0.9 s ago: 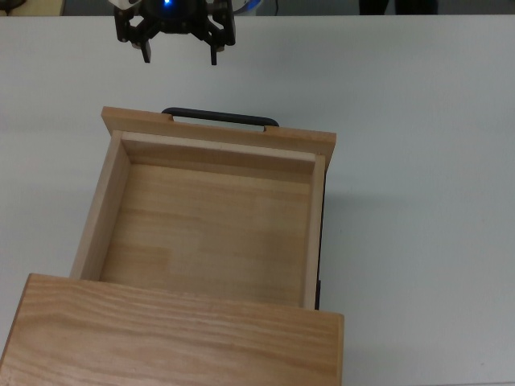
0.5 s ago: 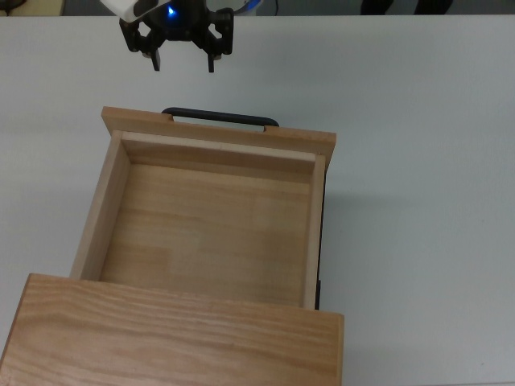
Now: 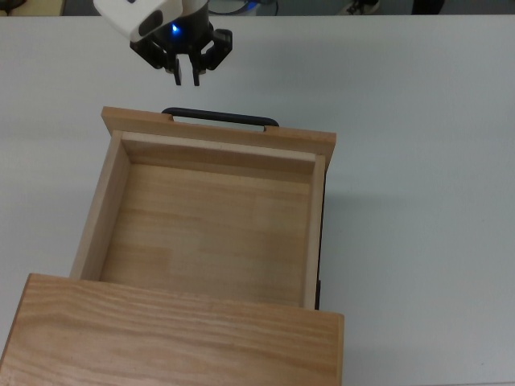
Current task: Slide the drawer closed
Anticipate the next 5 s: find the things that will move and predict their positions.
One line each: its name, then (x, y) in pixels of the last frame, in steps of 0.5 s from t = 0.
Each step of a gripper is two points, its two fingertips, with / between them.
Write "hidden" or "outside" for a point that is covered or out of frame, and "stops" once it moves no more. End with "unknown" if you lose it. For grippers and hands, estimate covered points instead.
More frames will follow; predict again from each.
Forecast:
wooden drawer with black handle: (209, 216) (209, 216) (202, 253) (196, 282) (193, 302) (186, 344) (183, 358) (180, 373) (179, 379) stops
gripper: (180, 82)/(199, 82) (190, 110)/(191, 110) (191, 153)/(192, 153) (191, 177)/(191, 177) (176, 201)/(177, 201) (168, 249)/(169, 249) (166, 264)/(167, 264) (160, 279)/(160, 279) (152, 285)/(153, 285) (136, 267)/(137, 267) (160, 212)/(161, 212)

